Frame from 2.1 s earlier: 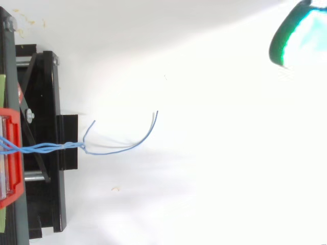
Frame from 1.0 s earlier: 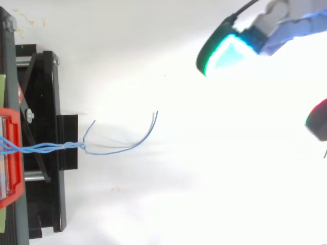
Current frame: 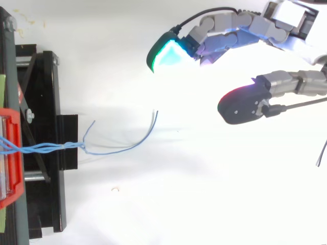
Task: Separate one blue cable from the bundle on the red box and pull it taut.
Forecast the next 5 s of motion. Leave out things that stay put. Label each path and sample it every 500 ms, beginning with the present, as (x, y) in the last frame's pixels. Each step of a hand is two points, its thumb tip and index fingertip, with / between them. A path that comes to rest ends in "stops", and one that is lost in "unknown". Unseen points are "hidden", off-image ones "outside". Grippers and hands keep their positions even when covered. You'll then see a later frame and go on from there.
blue cable bundle: (66, 145) (66, 145) (66, 145) (66, 145) (66, 148) (65, 156) (65, 162) (65, 163) (66, 164) (67, 168) (67, 173)
robot hand: (217, 105)/(159, 78) (184, 112)/(135, 88) (125, 119)/(89, 96) (98, 132)/(65, 109) (86, 154)/(56, 133) (86, 169)/(61, 154) (85, 181)/(66, 171) (88, 180)/(70, 172) (90, 179)/(74, 172) (94, 189)/(80, 179) (98, 206)/(87, 187)

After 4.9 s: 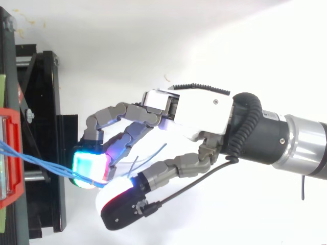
blue cable bundle: (67, 173) (66, 175) (66, 174) (66, 178) (66, 189) (66, 191) (66, 190) (66, 191) (66, 188) (66, 185) (67, 184)
robot hand: (99, 209)/(87, 186) (95, 195)/(86, 187) (93, 194)/(86, 187) (87, 196)/(81, 192) (84, 208)/(78, 201) (87, 222)/(78, 204) (85, 217)/(80, 206) (85, 214)/(80, 206) (84, 211)/(83, 206) (84, 213)/(86, 206) (86, 218)/(88, 206)

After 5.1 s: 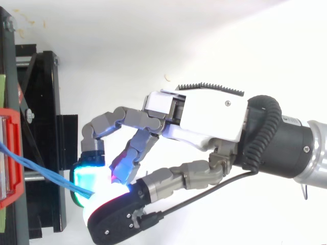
blue cable bundle: (67, 184) (67, 187) (67, 190) (67, 186) (67, 186) (66, 192) stops
robot hand: (86, 219)/(89, 206) (87, 220)/(86, 206) (89, 224)/(83, 207) (88, 223)/(87, 207) (87, 221)/(87, 206) (90, 228)/(81, 208) (83, 207)/(82, 209) (84, 213)/(82, 208) (84, 216)/(82, 207) (82, 209)/(82, 209) (79, 200)/(82, 209)

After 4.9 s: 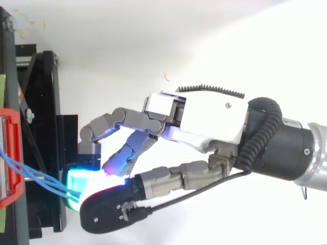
robot hand: (80, 204)/(82, 210) (73, 183)/(82, 208) (77, 193)/(83, 209) (87, 224)/(83, 210) (89, 227)/(80, 210) (96, 233)/(79, 211) (86, 224)/(81, 210) (88, 226)/(82, 210) (92, 233)/(81, 211) (85, 222)/(84, 210) (90, 228)/(81, 210)

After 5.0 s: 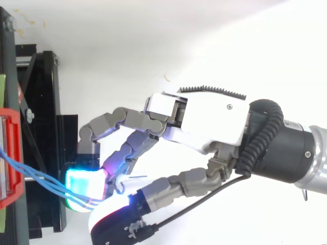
robot hand: (90, 228)/(81, 210) (86, 222)/(83, 210) (84, 218)/(85, 210) (83, 214)/(84, 208) (80, 207)/(81, 206) (78, 203)/(79, 204) (81, 215)/(78, 206) (85, 226)/(77, 209) (91, 234)/(75, 213) (87, 233)/(76, 214) (82, 223)/(80, 214)

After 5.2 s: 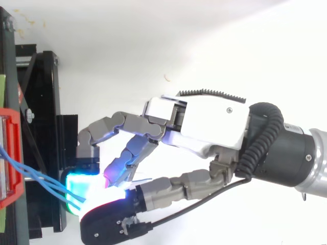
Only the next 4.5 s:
blue cable bundle: (65, 194) (66, 195) (67, 193) (67, 193) (67, 197) (67, 199) (67, 198) (67, 197) (67, 199) (66, 202)
robot hand: (80, 219)/(81, 214) (87, 231)/(82, 216) (87, 229)/(88, 216) (88, 229)/(87, 216) (92, 230)/(84, 216) (94, 232)/(81, 217) (89, 232)/(83, 217) (88, 228)/(85, 217) (88, 228)/(81, 217) (89, 228)/(77, 216)

